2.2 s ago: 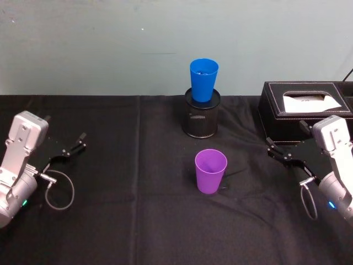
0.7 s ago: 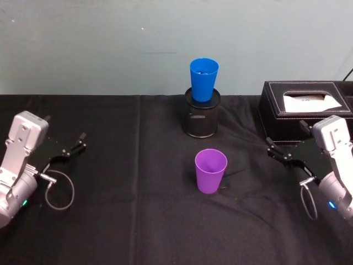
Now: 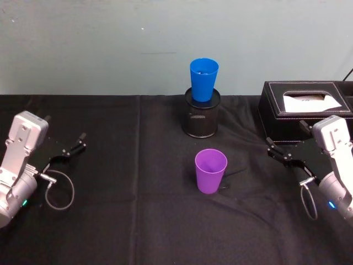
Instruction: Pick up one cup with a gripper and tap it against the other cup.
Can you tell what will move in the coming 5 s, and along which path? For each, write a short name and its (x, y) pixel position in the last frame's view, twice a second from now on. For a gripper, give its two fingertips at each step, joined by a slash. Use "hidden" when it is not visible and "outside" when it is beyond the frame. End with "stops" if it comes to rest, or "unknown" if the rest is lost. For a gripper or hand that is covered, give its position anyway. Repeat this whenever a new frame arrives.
purple cup: (210, 171) (210, 171) (210, 171) (210, 171) (210, 171) (210, 171) (210, 171) (210, 170) (214, 156) (218, 137) (219, 125)
robot's right gripper: (269, 141)/(300, 124) (269, 140)/(301, 124) (241, 188)/(268, 166) (207, 194)/(231, 169) (205, 183)/(229, 160) (199, 176)/(223, 154) (194, 173)/(218, 152) (196, 171)/(216, 153) (200, 158)/(218, 141) (206, 129)/(225, 113) (205, 123)/(223, 106)

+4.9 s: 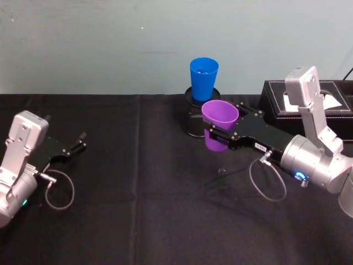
purple cup: (219, 124) (219, 125) (220, 125) (220, 125) (220, 125) (220, 125) (220, 125) (220, 125) (220, 125) (217, 123) (213, 113)
robot's right gripper: (205, 123)/(223, 106) (205, 123)/(224, 107) (205, 124)/(224, 107) (205, 124)/(224, 107) (205, 124)/(224, 107) (205, 124)/(224, 107) (205, 124)/(224, 107) (205, 124)/(224, 107) (205, 124)/(224, 107) (204, 123)/(223, 106) (198, 110)/(217, 96)

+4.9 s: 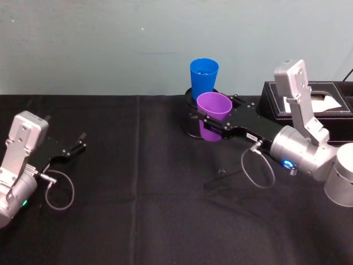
purple cup: (213, 115) (209, 104) (209, 95) (210, 86) (209, 86) (209, 85) (210, 83) stops
robot's right gripper: (199, 113)/(218, 98) (196, 100)/(215, 87) (197, 83)/(216, 72) (195, 80)/(215, 69) (195, 80)/(215, 69) (195, 78)/(215, 68) (196, 76)/(216, 65) stops

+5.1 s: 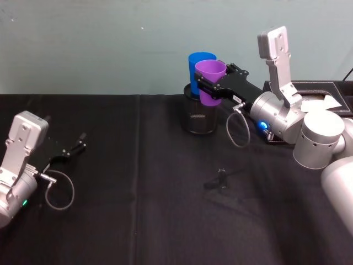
purple cup: (211, 82) (211, 82) (211, 82) (211, 82) (210, 84) (216, 96) (219, 131) (214, 158) (213, 166) (213, 168) (213, 172)
robot's right gripper: (196, 75)/(217, 65) (196, 75)/(217, 65) (196, 75)/(217, 65) (196, 75)/(217, 65) (196, 77)/(216, 67) (201, 89)/(223, 78) (204, 129)/(225, 115) (200, 155)/(221, 140) (199, 164)/(219, 150) (199, 165)/(220, 150) (195, 168)/(223, 149)

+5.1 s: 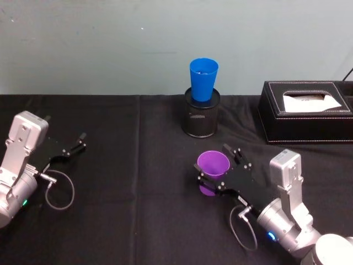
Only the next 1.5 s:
robot's right gripper: (195, 167)/(223, 148) (241, 126)/(274, 115) (255, 140)/(288, 135) (255, 139)/(288, 133)

